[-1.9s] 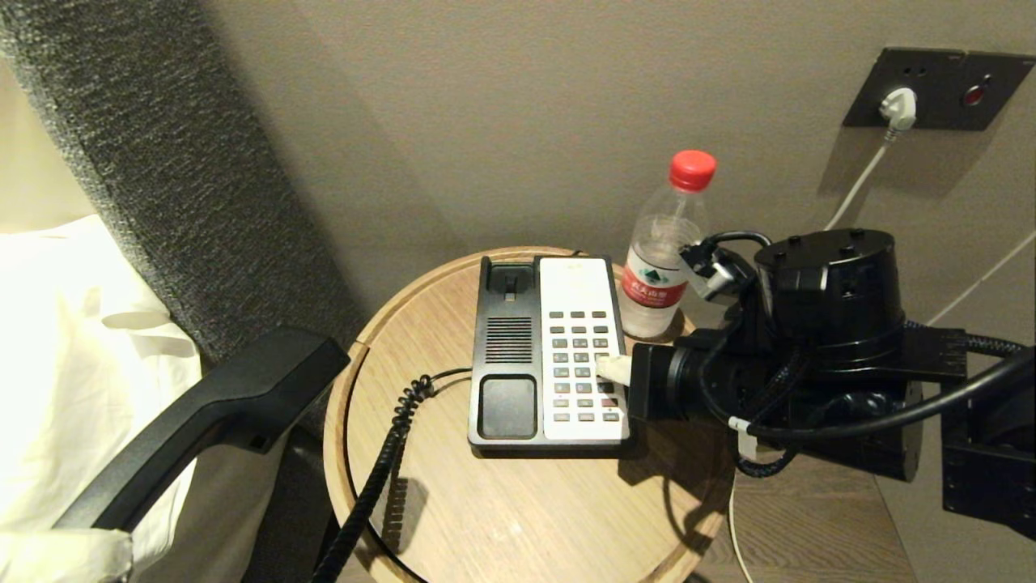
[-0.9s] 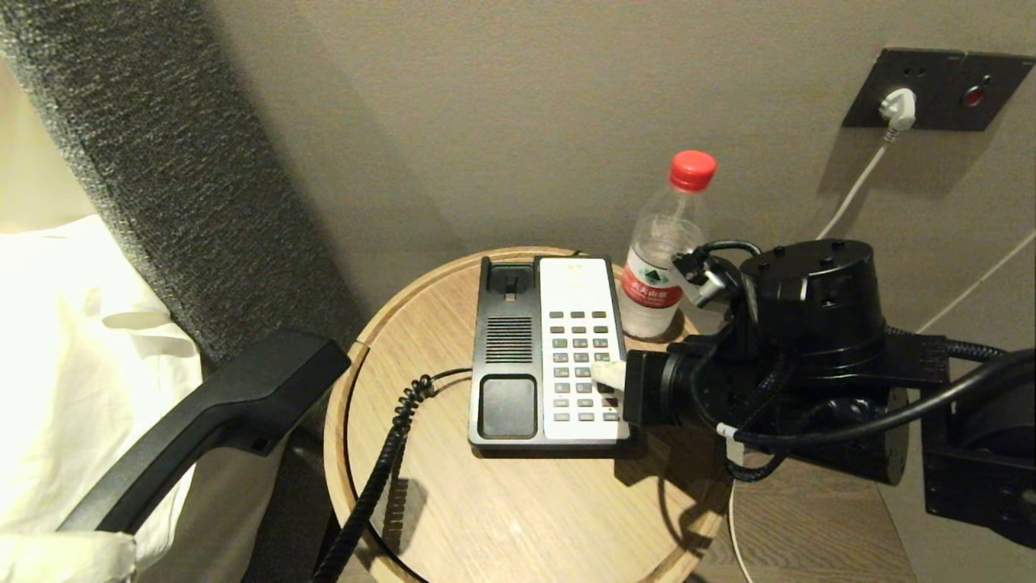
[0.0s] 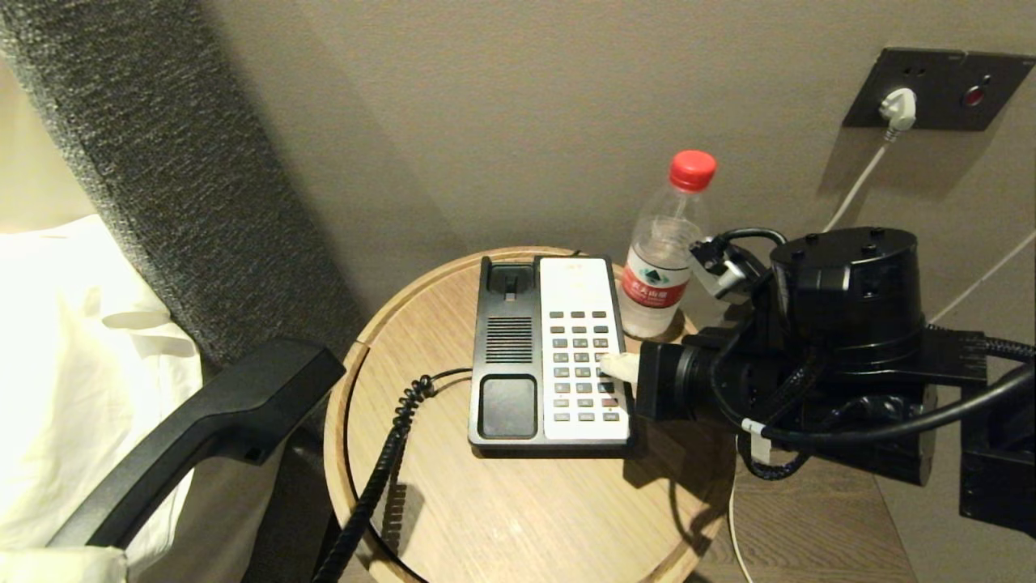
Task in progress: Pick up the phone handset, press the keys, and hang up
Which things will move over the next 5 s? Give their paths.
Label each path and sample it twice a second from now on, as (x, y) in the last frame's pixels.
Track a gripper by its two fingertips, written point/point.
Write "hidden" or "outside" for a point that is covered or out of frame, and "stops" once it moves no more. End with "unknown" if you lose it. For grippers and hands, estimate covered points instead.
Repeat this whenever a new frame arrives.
black phone handset: (170, 471) (174, 478) (176, 477) (178, 479) (176, 482) (174, 486) (173, 488) (171, 491) stops
robot's left gripper: (113, 570)/(110, 558) (116, 575)/(114, 565) (123, 575)/(122, 564) (125, 576)/(125, 565) (126, 581)/(128, 572) outside/(119, 581) outside/(115, 581) outside outside stops
robot's right gripper: (606, 363)/(607, 363) (607, 388)/(608, 388) (607, 404)/(608, 404) (610, 417)/(612, 417) (610, 420)/(612, 419) (611, 414)/(613, 414) (608, 415)/(610, 415) (608, 417)/(609, 416) (608, 408)/(610, 408) (608, 411)/(610, 411) (615, 418)/(617, 417)

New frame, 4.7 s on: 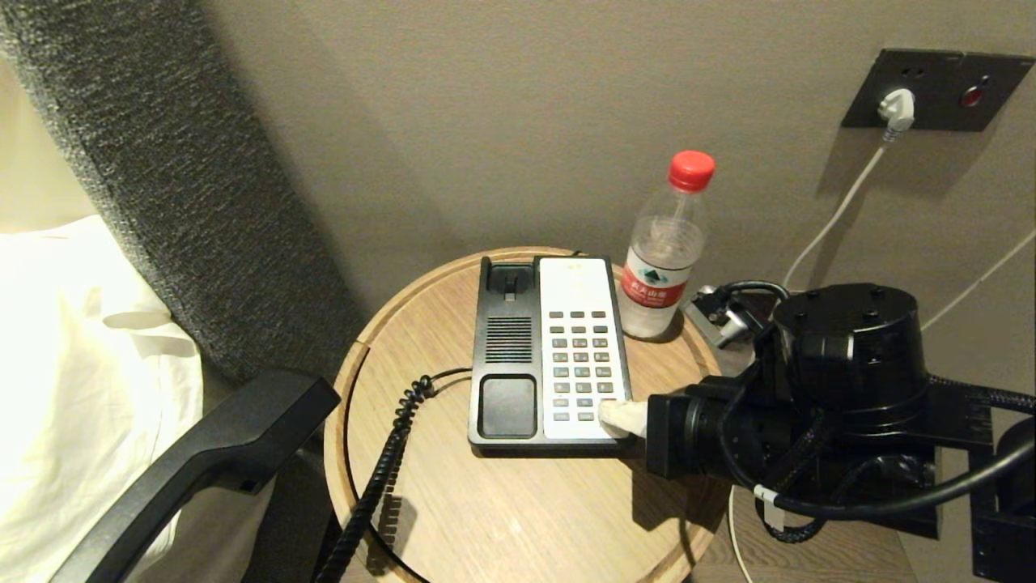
black phone handset: (168, 496) (167, 497) (165, 502) (200, 484) (235, 466) (315, 422) (402, 374) (475, 335) (490, 332) (499, 334) (501, 335)
robot's left gripper: outside outside outside outside (193, 530)/(210, 527) (336, 382)/(377, 373) (421, 333)/(462, 331) (457, 310)/(496, 307) (470, 303)/(509, 300) (478, 310)/(515, 308) (479, 317)/(516, 316)
robot's right gripper: (611, 413)/(613, 413) (618, 417)/(619, 417) (613, 387)/(614, 387) (617, 379)/(619, 379) (649, 369)/(651, 369) (699, 362)/(700, 362) (730, 351)/(731, 351) (741, 365)/(742, 365) (749, 369)/(750, 369) (754, 368)/(755, 368) (757, 373)/(759, 373)

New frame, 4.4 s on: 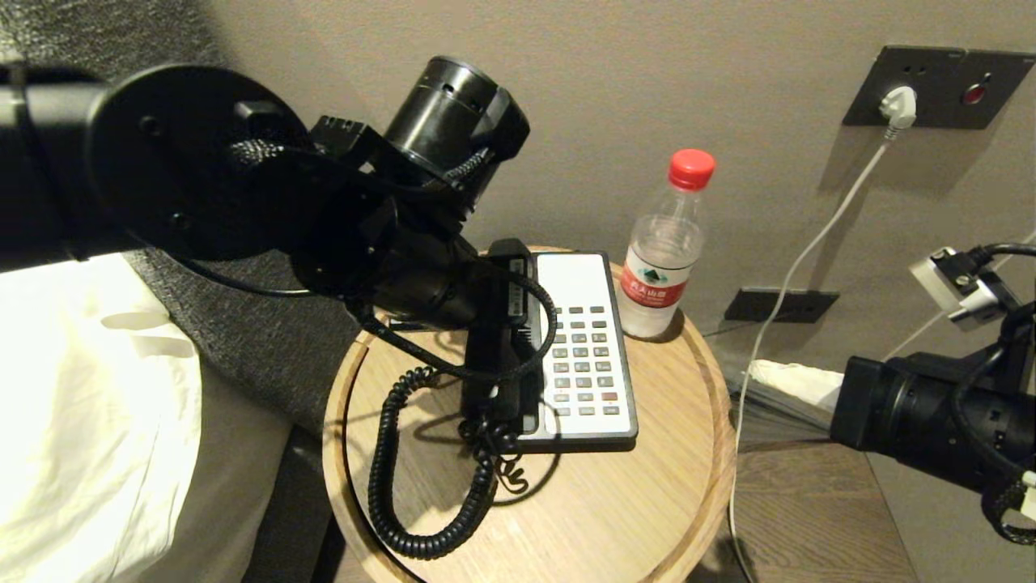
robot's left gripper: (478, 309)/(515, 307) (479, 317)/(516, 316) (478, 317)/(514, 317) (475, 324)/(511, 324) (483, 312)/(519, 310) (488, 307)/(525, 304) (481, 325)/(529, 322) (465, 317)/(543, 311) (451, 296)/(527, 286) (444, 271)/(448, 271) (390, 251)/(395, 249)
robot's right gripper: (753, 368)/(755, 368) (757, 371)/(758, 371) (758, 381)/(760, 381) (760, 382)/(761, 382) (760, 387)/(761, 387) (758, 396)/(759, 396) (753, 398)/(754, 398) (752, 401)/(753, 401) (743, 399)/(744, 399) (691, 385)/(693, 385) (630, 391)/(632, 391)

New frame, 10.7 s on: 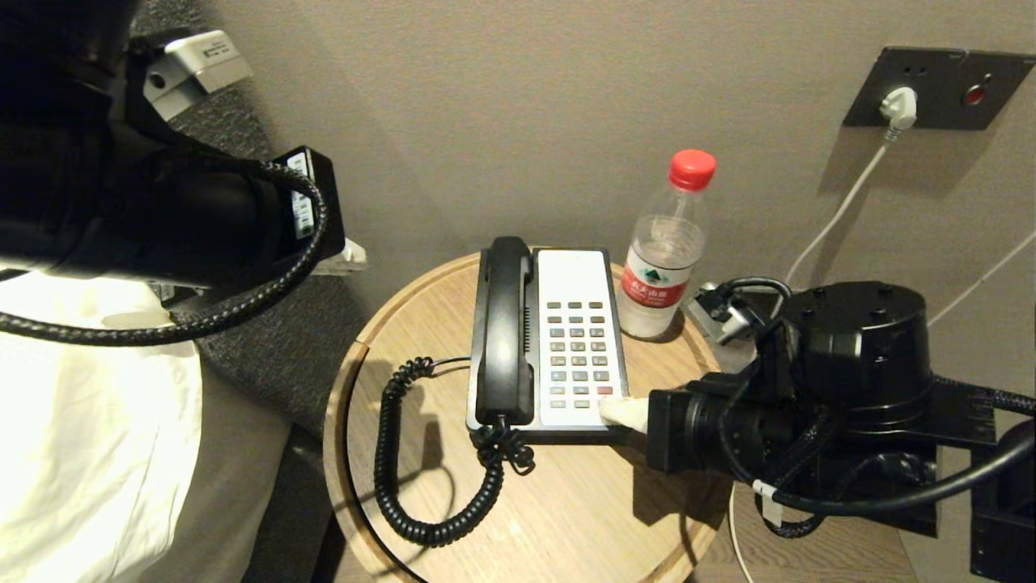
robot's left gripper: (356, 257)/(360, 255) (328, 282)/(332, 280) (191, 363)/(196, 360) outside outside outside outside outside stops
robot's right gripper: (607, 403)/(608, 403) (629, 392)/(631, 392) (679, 398)/(680, 398) (732, 408)/(734, 408) (766, 410)/(767, 410) (777, 408)/(779, 408) (768, 407)/(769, 407) (769, 412)/(770, 412) (819, 445)/(821, 445) (943, 496)/(945, 496) (1002, 520)/(1004, 520)

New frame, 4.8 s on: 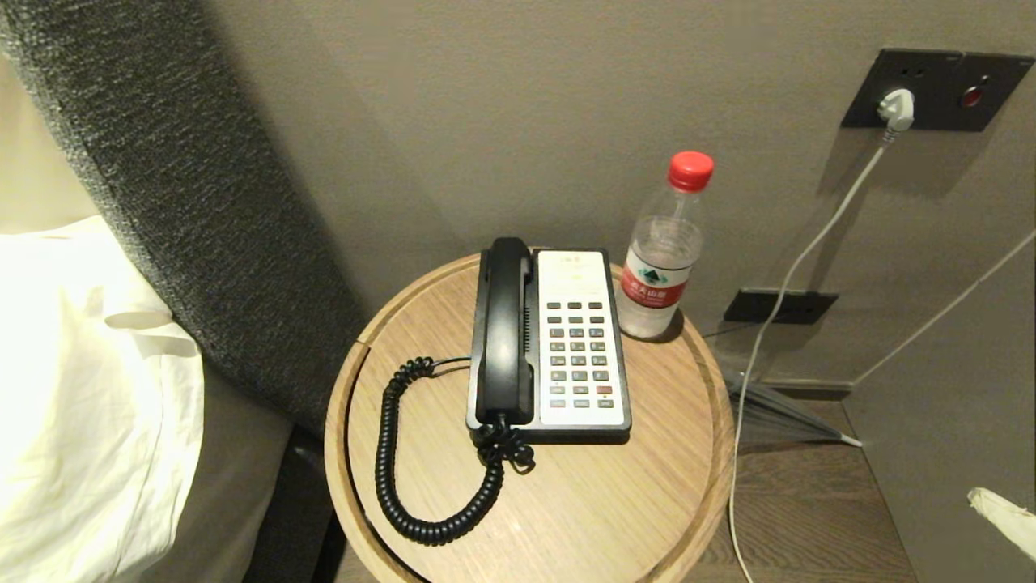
robot's right gripper: (983, 498)/(985, 498) (1033, 533)/(1034, 533) outside outside outside outside outside stops

